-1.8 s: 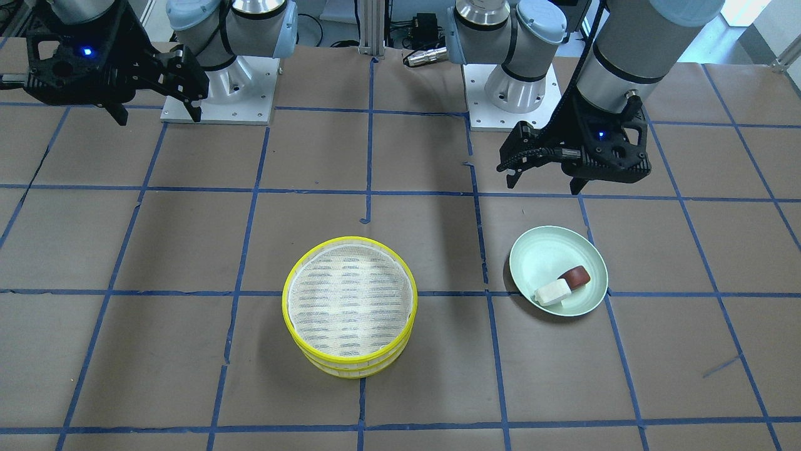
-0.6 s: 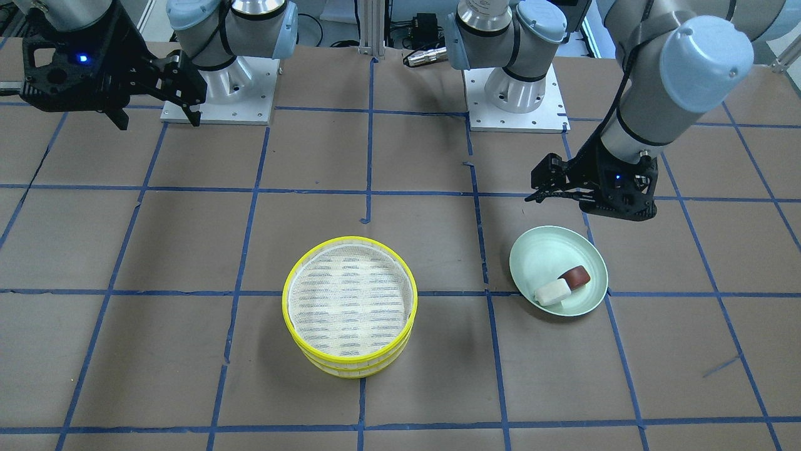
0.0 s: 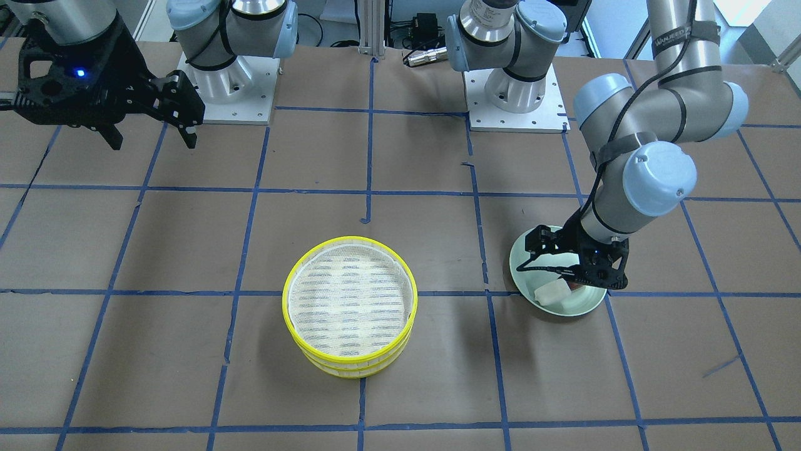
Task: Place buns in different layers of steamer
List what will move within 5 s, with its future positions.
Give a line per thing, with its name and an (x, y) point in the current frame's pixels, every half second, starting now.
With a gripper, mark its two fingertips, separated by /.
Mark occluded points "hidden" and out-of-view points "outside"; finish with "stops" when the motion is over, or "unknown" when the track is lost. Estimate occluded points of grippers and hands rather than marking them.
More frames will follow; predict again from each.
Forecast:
yellow-rimmed steamer layer: (349, 303) (349, 303) (349, 303) (349, 303) (342, 300) (292, 274) (241, 249) (183, 243) (154, 241) (124, 238) (223, 273)
white bun: (551, 292) hidden hidden hidden (565, 284) (522, 279) (480, 273) (430, 297) (406, 312) (381, 327) hidden
robot's left gripper: (579, 261)/(533, 254) (585, 294)/(540, 289) (577, 300)/(544, 296) (568, 302)/(565, 302) (584, 278)/(581, 278) (549, 264)/(546, 264) (492, 274)/(489, 273) (396, 314)/(392, 313) (398, 317)/(362, 312) (472, 318)/(419, 307) (574, 278)/(527, 273)
robot's right gripper: (191, 144)/(123, 145) (245, 230)/(182, 227) (299, 268)/(244, 263) (313, 287)/(262, 283) (301, 296)/(273, 294) (280, 281)/(275, 280) (181, 233)/(176, 232) (44, 220)/(38, 219) outside (36, 219)/(30, 218) (184, 266)/(179, 265)

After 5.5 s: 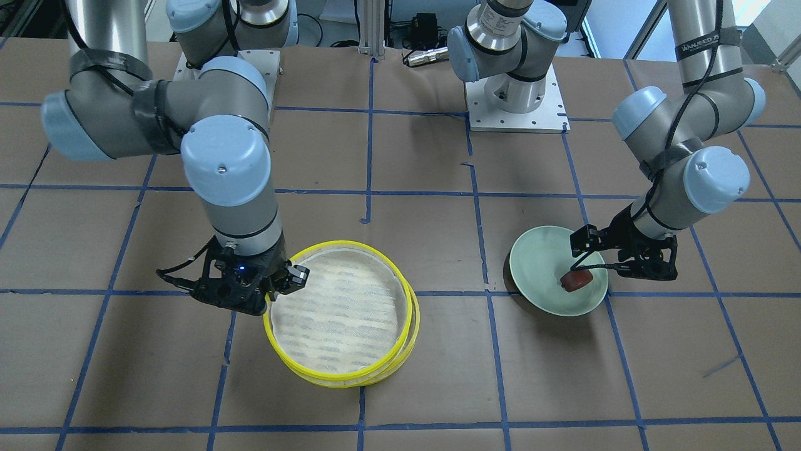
yellow-rimmed steamer layer: (339, 313) (354, 306) stops
brown bun: (576, 278) (576, 278) (573, 284) (569, 290) (558, 277) (544, 255) (443, 275) (395, 285) (391, 282) stops
robot's left gripper: (617, 257)/(574, 253) (607, 268)/(565, 265) (595, 277)/(557, 274) (576, 281)/(562, 280) (585, 273)/(579, 272) (565, 245)/(558, 244) (446, 273)/(441, 271) (379, 287)/(366, 283) (397, 292)/(344, 274) (450, 290)/(392, 269) (569, 241)/(512, 227)
robot's right gripper: (271, 292)/(267, 291) (292, 290)/(288, 289) (291, 291)/(287, 290) (292, 294)/(287, 293) (298, 293)/(283, 290) (275, 281)/(222, 271) (192, 181)/(129, 171) (191, 120)/(124, 117) (186, 139)/(117, 135) (185, 139)/(116, 135) (178, 145)/(110, 140)

